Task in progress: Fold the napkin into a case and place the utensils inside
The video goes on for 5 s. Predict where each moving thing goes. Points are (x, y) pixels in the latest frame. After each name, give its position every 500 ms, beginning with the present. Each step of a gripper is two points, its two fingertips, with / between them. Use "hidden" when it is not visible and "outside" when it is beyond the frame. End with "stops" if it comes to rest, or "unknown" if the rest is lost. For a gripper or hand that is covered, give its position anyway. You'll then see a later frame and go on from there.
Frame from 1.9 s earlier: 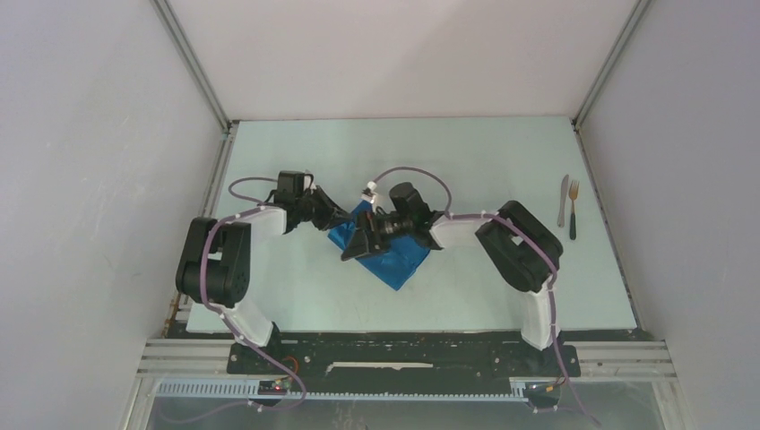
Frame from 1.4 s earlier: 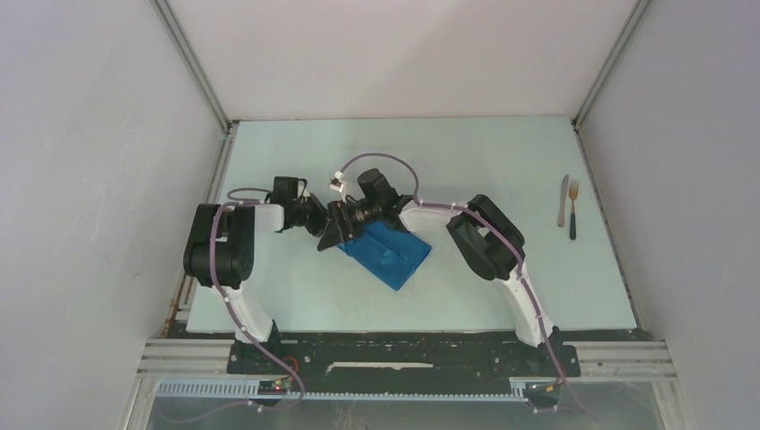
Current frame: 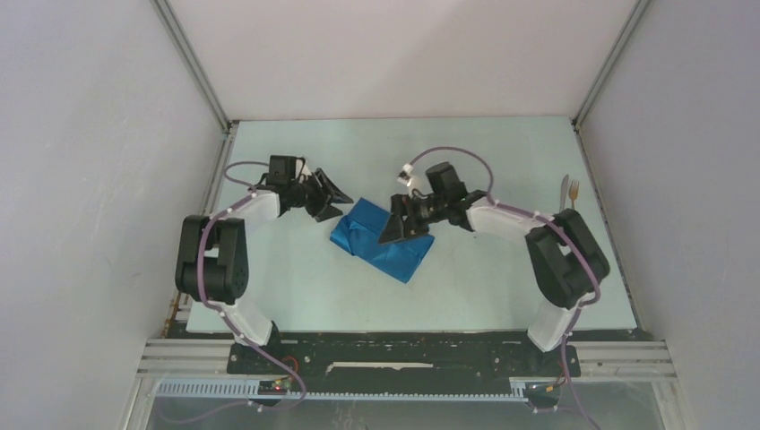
robot's left gripper: (343, 212)/(352, 201) (357, 231)/(358, 230) (357, 228)/(358, 228) (352, 220)/(359, 216) (346, 241)/(354, 236) (346, 247)/(362, 240) (355, 252)/(374, 247) (342, 254)/(359, 246) (377, 250)/(399, 248) (366, 246)/(387, 241) (359, 247)/(374, 240)
robot's right gripper: (379, 242)/(394, 240) (421, 225)/(439, 227) (421, 233)/(436, 236) (422, 238)/(429, 239) (409, 263)/(421, 265) (400, 228)/(420, 231) (386, 217)/(400, 220) (380, 224)/(394, 227) (412, 250)/(428, 257) (407, 261)/(420, 266) (411, 263)/(411, 264)

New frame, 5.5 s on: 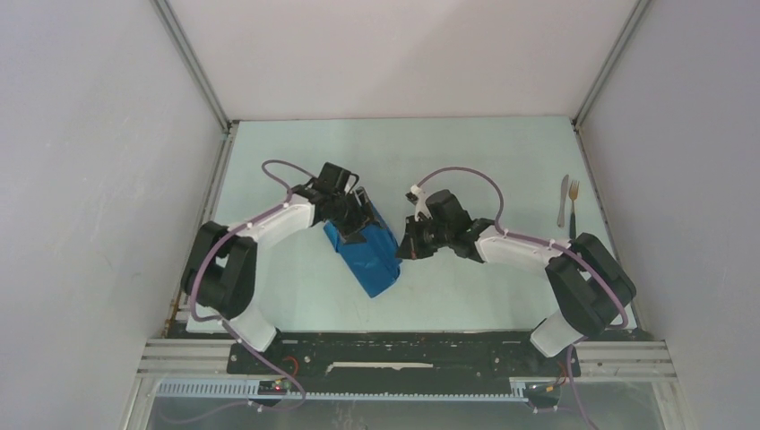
robot's left gripper: (367, 240)/(384, 228) (370, 243)/(387, 230) (375, 245)/(395, 235) (377, 250)/(394, 244) (369, 248)/(393, 241) (374, 248)/(396, 240) (384, 257)/(397, 254) (388, 255)/(388, 255) (385, 257)/(385, 257) stops
robot's right gripper: (396, 256)/(396, 256) (396, 261)/(396, 261) (394, 263)/(394, 263) (394, 263)/(394, 263) (393, 263)/(393, 263) (392, 265)/(392, 265) (391, 267)/(391, 267) (388, 270)/(400, 264) (411, 239)/(431, 246) (383, 224)/(394, 241) (378, 226)/(387, 240)

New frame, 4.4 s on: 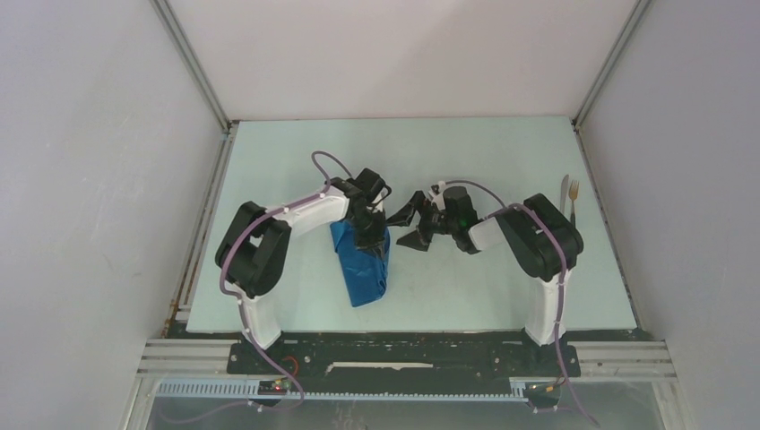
robot's left gripper: (384, 259)/(384, 259) (384, 259)/(384, 259) (385, 260)/(385, 260) (384, 264)/(384, 264) (387, 263)/(387, 263) (392, 259)/(392, 259) (380, 258)/(390, 255) (334, 250)/(337, 248) (339, 248)/(339, 248) stops
robot's right gripper: (384, 224)/(396, 241) (378, 226)/(387, 241) (382, 229)/(384, 234) (382, 232)/(382, 232) (382, 228)/(382, 228) (381, 226)/(381, 226) (381, 228)/(381, 228) (377, 227)/(377, 227) (373, 228)/(373, 228) (357, 230)/(357, 230) (350, 233)/(350, 233)

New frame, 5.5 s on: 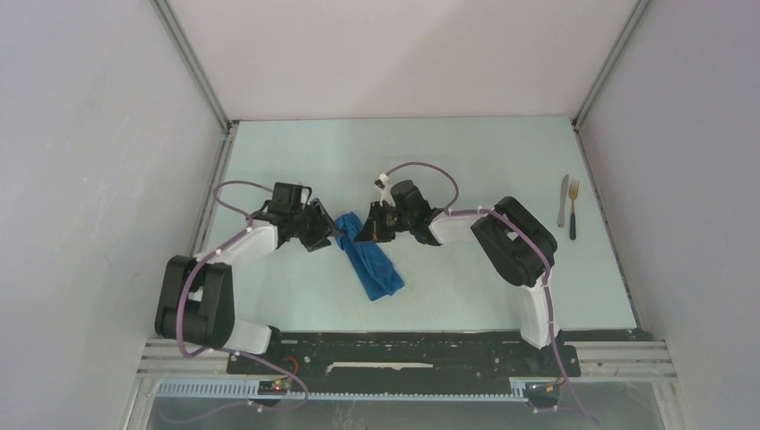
robot's left gripper: (331, 242)/(342, 233) (340, 227)/(355, 216) (339, 230)/(355, 220) (343, 226)/(352, 222) (344, 226)/(344, 226) (340, 224)/(340, 224) (342, 224)/(342, 224) (343, 229)/(343, 229) stops
robot's right gripper: (355, 241)/(355, 241) (355, 243)/(355, 243) (355, 242)/(355, 242) (354, 242)/(354, 242) (353, 244)/(356, 244) (344, 249)/(359, 241) (357, 277)/(371, 269) (345, 246)/(355, 231) (343, 240)/(350, 229) stops

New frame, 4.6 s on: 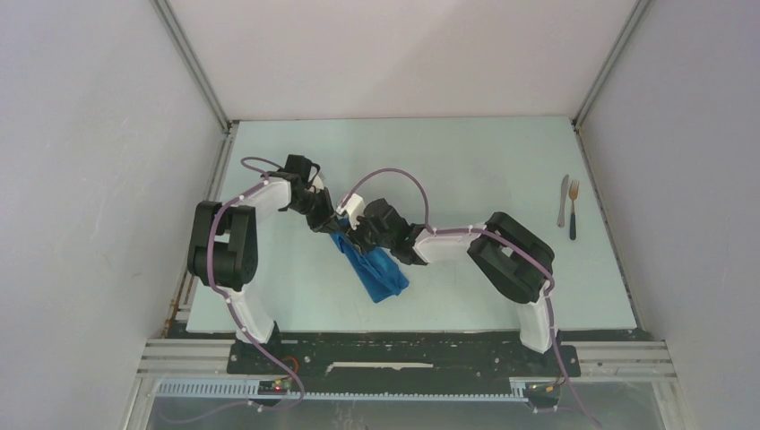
robot's left gripper: (345, 232)/(345, 232) (345, 232)/(345, 232) (341, 231)/(344, 229) (316, 236)/(324, 232) (333, 237)/(338, 235) (337, 233)/(341, 232) stops
robot's right gripper: (348, 240)/(355, 230) (345, 238)/(352, 229) (347, 235)/(347, 235) (347, 234)/(347, 234) (347, 233)/(347, 233) (348, 232)/(348, 232) (348, 233)/(348, 233) (350, 241)/(350, 241) (355, 244)/(355, 244) (348, 242)/(348, 242) (340, 240)/(340, 240)

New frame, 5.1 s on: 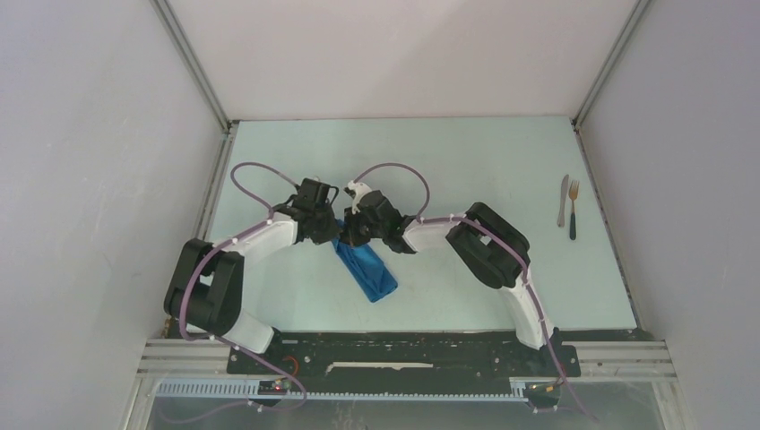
robot's left gripper: (339, 235)/(339, 235) (336, 234)/(336, 234) (328, 233)/(336, 229) (316, 235)/(320, 232) (313, 239)/(318, 235) (322, 238)/(326, 235) (322, 240)/(328, 236) (324, 232)/(329, 230) (325, 231)/(325, 231) (329, 233)/(329, 233) (336, 230)/(336, 230)

